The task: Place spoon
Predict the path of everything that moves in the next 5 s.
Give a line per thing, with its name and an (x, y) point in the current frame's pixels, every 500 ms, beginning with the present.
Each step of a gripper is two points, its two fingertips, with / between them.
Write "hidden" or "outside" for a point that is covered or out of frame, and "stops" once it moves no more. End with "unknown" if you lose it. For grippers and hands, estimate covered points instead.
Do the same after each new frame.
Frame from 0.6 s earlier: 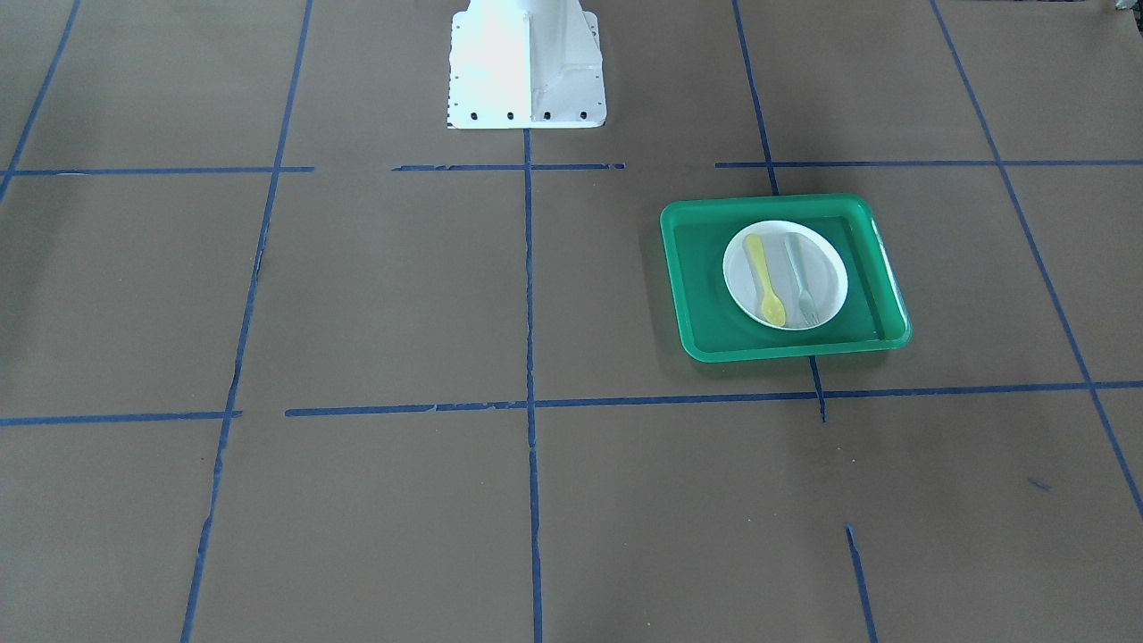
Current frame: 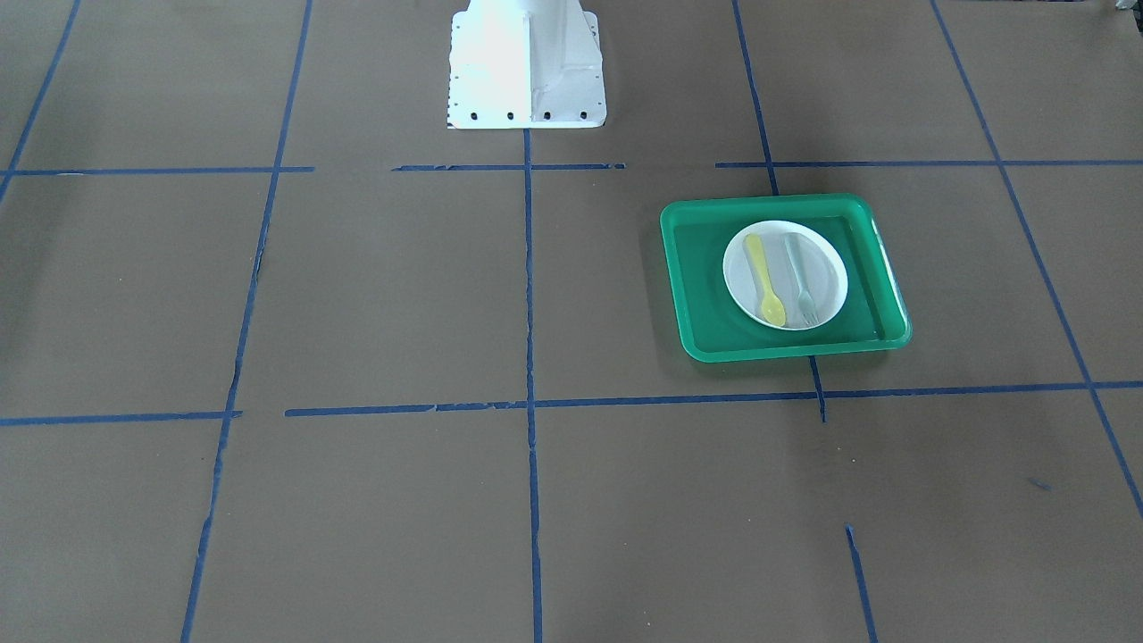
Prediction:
yellow plastic spoon: (766, 282) (766, 282) (766, 282) (766, 282) (766, 282) (766, 282) (766, 282) (765, 282) (757, 278) (748, 275) (730, 273)
black robot gripper: outside outside outside (822, 273)/(886, 274) (768, 284)/(822, 282) (749, 290)/(791, 287) (756, 291)/(784, 289) (762, 291)/(778, 291) (753, 287)/(768, 286) (744, 284)/(759, 282) (724, 278)/(739, 276)

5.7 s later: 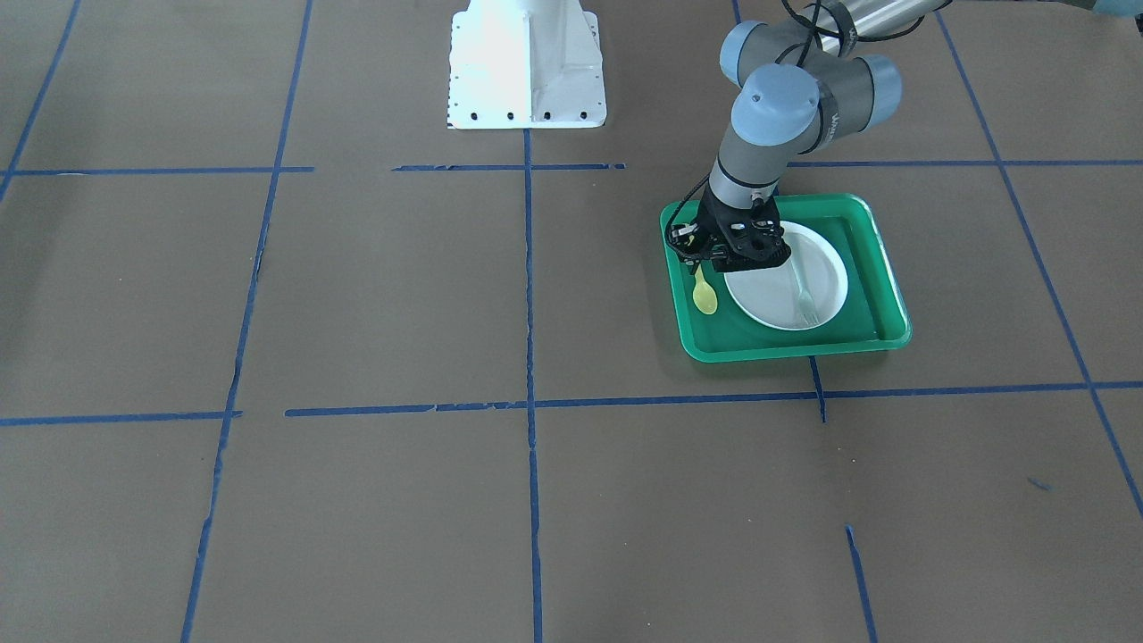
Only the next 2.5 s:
black robot gripper: (689, 268)/(705, 266) (848, 259)/(880, 255) (1006, 251)/(1055, 245) outside outside outside

